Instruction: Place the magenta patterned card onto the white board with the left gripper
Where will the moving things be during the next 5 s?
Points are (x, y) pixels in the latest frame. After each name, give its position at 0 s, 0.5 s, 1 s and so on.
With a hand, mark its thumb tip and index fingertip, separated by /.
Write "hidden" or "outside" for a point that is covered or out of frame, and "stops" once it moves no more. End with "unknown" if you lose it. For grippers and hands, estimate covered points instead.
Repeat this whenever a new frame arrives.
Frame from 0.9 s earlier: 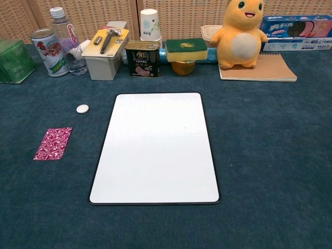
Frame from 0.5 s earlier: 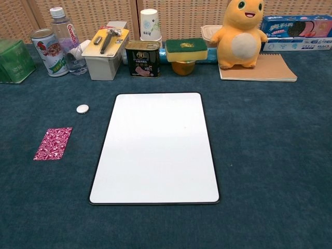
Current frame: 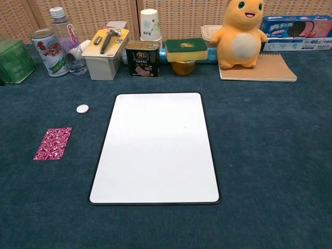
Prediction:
magenta patterned card: (53, 144) (53, 144) (53, 144) (53, 144) (53, 144) (53, 144) (54, 144) (58, 136) (80, 120) (135, 111) (156, 121)
left robot hand: (0, 132)/(4, 84) (23, 151)/(50, 108) (33, 155)/(57, 115) (39, 159)/(62, 120) (41, 161)/(63, 123) (43, 162)/(61, 125) (41, 160)/(57, 127) (44, 151)/(60, 119) (65, 132)/(77, 105) (123, 122)/(133, 96) (146, 133)/(154, 106)

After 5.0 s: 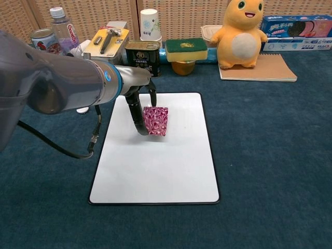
round white magnet: (82, 109) (82, 109) (82, 109) (82, 109) (83, 109) (83, 109) (82, 109) (86, 106) (130, 112) (145, 116) (152, 120)
left robot hand: (146, 133)/(154, 106) (139, 125)/(151, 78) (92, 116)/(105, 73) (83, 118)/(92, 89) (79, 117)/(85, 100) (83, 114)/(87, 104) (82, 115)/(85, 105) (85, 112)/(88, 101) (128, 119)/(134, 106) (143, 123)/(148, 111) (151, 127)/(157, 108)

